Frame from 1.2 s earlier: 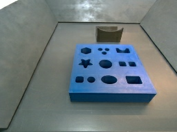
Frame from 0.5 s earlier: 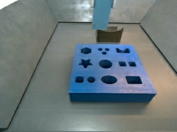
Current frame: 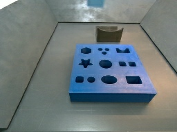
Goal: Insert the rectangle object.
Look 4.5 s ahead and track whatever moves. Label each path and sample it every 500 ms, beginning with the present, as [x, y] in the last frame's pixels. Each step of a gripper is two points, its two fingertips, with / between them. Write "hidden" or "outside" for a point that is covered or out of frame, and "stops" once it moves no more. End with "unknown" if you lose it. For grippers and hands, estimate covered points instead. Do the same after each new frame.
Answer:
light blue rectangular block: [96, 2] [96, 3] [109, 14] [124, 30] [136, 48] [145, 62] [149, 61] [145, 64] [141, 69] [139, 76]
gripper: outside outside [120, 9]/[102, 8] [133, 38]/[115, 37] [145, 50]/[127, 50] [157, 61]/[139, 61] [158, 61]/[142, 62] [154, 64]/[139, 65] [147, 70]/[133, 70] [145, 79]/[131, 79]

